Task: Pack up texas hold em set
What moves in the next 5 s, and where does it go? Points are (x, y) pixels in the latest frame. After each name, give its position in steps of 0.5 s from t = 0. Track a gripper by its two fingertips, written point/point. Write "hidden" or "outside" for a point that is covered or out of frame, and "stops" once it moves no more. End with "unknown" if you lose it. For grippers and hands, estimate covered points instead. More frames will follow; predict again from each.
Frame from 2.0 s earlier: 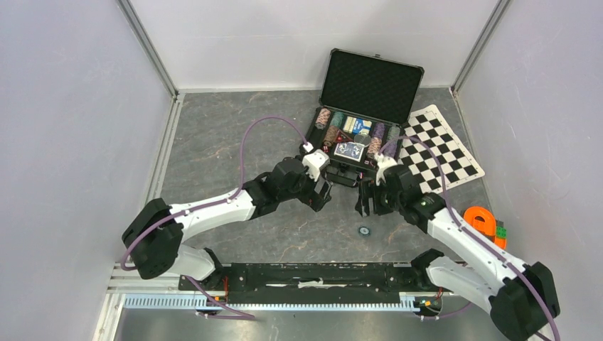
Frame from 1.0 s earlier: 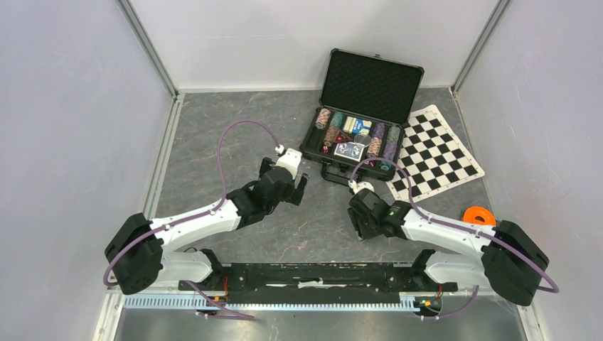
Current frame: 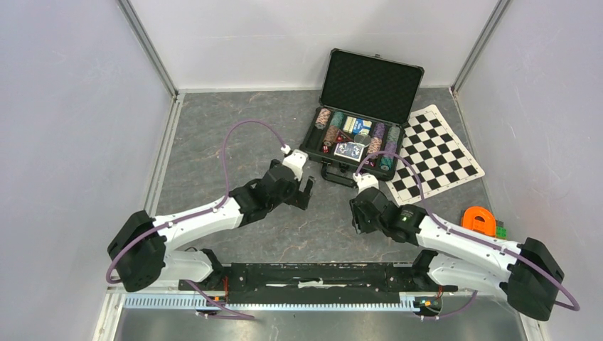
robot's left gripper: (287, 181)/(310, 192) (325, 193)/(340, 192) (336, 201)/(346, 197) (339, 200)/(345, 198) (342, 206)/(342, 206) (333, 204)/(333, 204) (335, 186)/(335, 186) (346, 182)/(346, 182) (365, 175)/(365, 175) (378, 170)/(378, 170) (386, 168)/(386, 168)
robot's right gripper: (354, 222)/(363, 219) (346, 209)/(355, 205) (342, 208)/(350, 202) (340, 208)/(348, 203) (335, 210)/(346, 202) (347, 203)/(366, 194) (369, 190)/(392, 184) (392, 181)/(422, 182) (397, 176)/(430, 178) (420, 171)/(452, 180) (424, 170)/(456, 180)

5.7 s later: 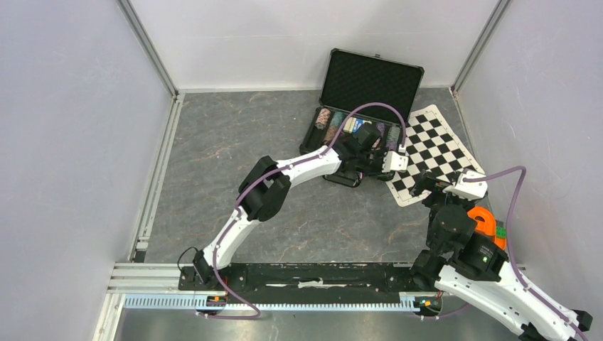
small red die: hidden hidden (265, 197) (265, 197) hidden (269, 197) (285, 180) (303, 159) hidden (314, 136) (314, 135)
robot's left gripper: (389, 168)/(388, 175) (353, 132)/(365, 153) (267, 161)/(293, 163) (256, 190)/(279, 186) (258, 200)/(274, 197) (265, 194)/(272, 193) (277, 188)/(282, 187) (308, 148)/(312, 147) (314, 132)/(318, 131) (304, 138)/(317, 134) (250, 161)/(265, 155)
robot's right gripper: (423, 169)/(455, 179) (412, 170)/(444, 177) (364, 189)/(392, 181) (350, 199)/(375, 187) (351, 199)/(376, 188) (352, 200)/(377, 190) (354, 198)/(380, 188) (361, 193)/(388, 185) (363, 191)/(391, 184) (348, 193)/(372, 182) (320, 192)/(339, 177)

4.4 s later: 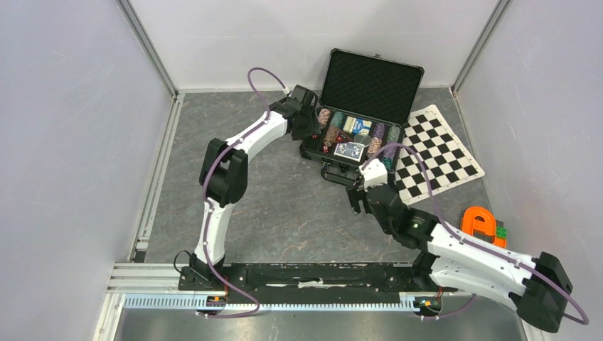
black poker case: (361, 118) (361, 118) (361, 118) (361, 118) (350, 129) (336, 144) (334, 147) (334, 147) (334, 147) (333, 149) (325, 164)
checkered chess mat: (431, 154) (431, 154) (431, 154) (431, 154) (419, 170) (405, 189) stops
small red die: (314, 137) (314, 135) (314, 135) (314, 135) (302, 146) (286, 160) (284, 163) (284, 163) (284, 163) (284, 163) hidden
robot's left gripper: (305, 137)/(318, 134) (257, 154)/(272, 148) (241, 188)/(263, 179) (228, 187)/(250, 176) (220, 189)/(241, 176) (217, 189)/(238, 176) (224, 189)/(245, 177) (236, 186)/(256, 178) stops
robot's right gripper: (352, 193)/(377, 183) (321, 194)/(340, 179) (313, 183)/(331, 168) (310, 184)/(328, 171) (296, 196)/(314, 181) (274, 219)/(289, 198) (310, 169)/(331, 149) (385, 120)/(406, 119) (415, 110)/(415, 110) (386, 107)/(386, 107) (376, 121)/(376, 121)

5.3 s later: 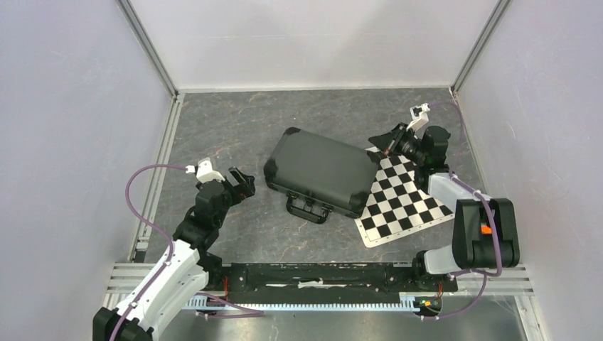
robot's left gripper: (230, 186)/(251, 177) (236, 188)/(257, 180) (253, 193)/(270, 187) (274, 208)/(286, 204) (279, 203)/(279, 203) (289, 201)/(289, 201) (299, 190)/(299, 190) (300, 196)/(300, 196) (298, 202)/(298, 202) (300, 214)/(300, 214) (302, 212)/(302, 212)
robot's right gripper: (369, 138)/(369, 138) (341, 165)/(346, 162) (328, 174)/(331, 171) (326, 175)/(329, 172) (329, 180)/(333, 176) (330, 182)/(335, 178) (327, 187)/(336, 178) (317, 201)/(330, 180) (314, 197)/(324, 183) stops

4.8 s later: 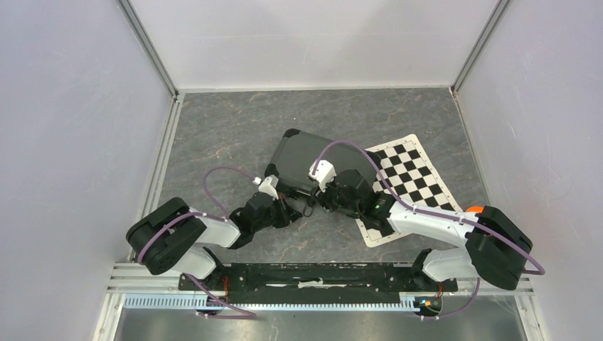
checkered chess mat: (403, 191) (403, 191) (406, 188) (407, 186) (408, 185) (408, 185) (408, 185) (408, 185) (409, 173) (409, 167) (409, 167)
robot's left gripper: (301, 214)/(301, 214) (303, 212)/(303, 212) (306, 211)/(306, 211) (302, 208)/(302, 208) (297, 209)/(297, 209) (299, 200)/(299, 200) (293, 197)/(293, 197) (292, 197)/(292, 197) (294, 205)/(294, 205) (299, 206)/(299, 206) (286, 199)/(286, 199)
robot's right gripper: (314, 197)/(322, 186) (315, 196)/(322, 186) (317, 195)/(324, 186) (319, 194)/(326, 185) (318, 194)/(325, 186) (310, 193)/(315, 187) (313, 217)/(320, 205) (319, 224)/(330, 207) (333, 204)/(344, 193) (350, 194)/(352, 193) (357, 164)/(366, 160)

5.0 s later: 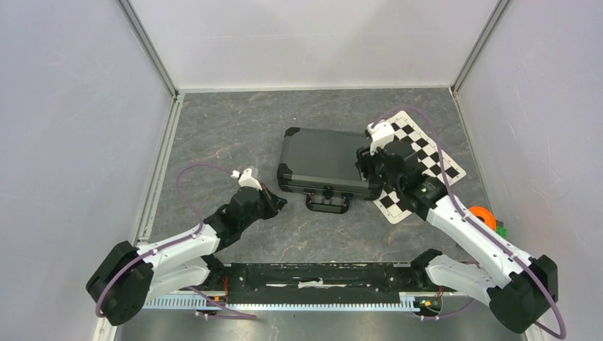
black poker case: (331, 166) (331, 166) (326, 167) (318, 170) stops
checkered chess mat: (409, 167) (409, 167) (405, 173) (399, 184) stops
robot's left gripper: (285, 200)/(285, 200) (281, 203)/(281, 203) (278, 204)/(278, 204) (275, 204)/(275, 204) (278, 203)/(278, 203) (283, 200)/(283, 200) (287, 196)/(287, 196) (288, 197)/(288, 197) (296, 203)/(296, 203) (298, 196)/(298, 196) (298, 195)/(298, 195)
robot's right gripper: (356, 162)/(372, 156) (370, 164)/(390, 166) (358, 180)/(375, 181) (346, 191)/(364, 189) (357, 166)/(377, 161) (343, 179)/(347, 177) (340, 176)/(340, 176) (339, 177)/(339, 177) (338, 177)/(338, 177) (321, 197)/(333, 180) (313, 200)/(325, 180)

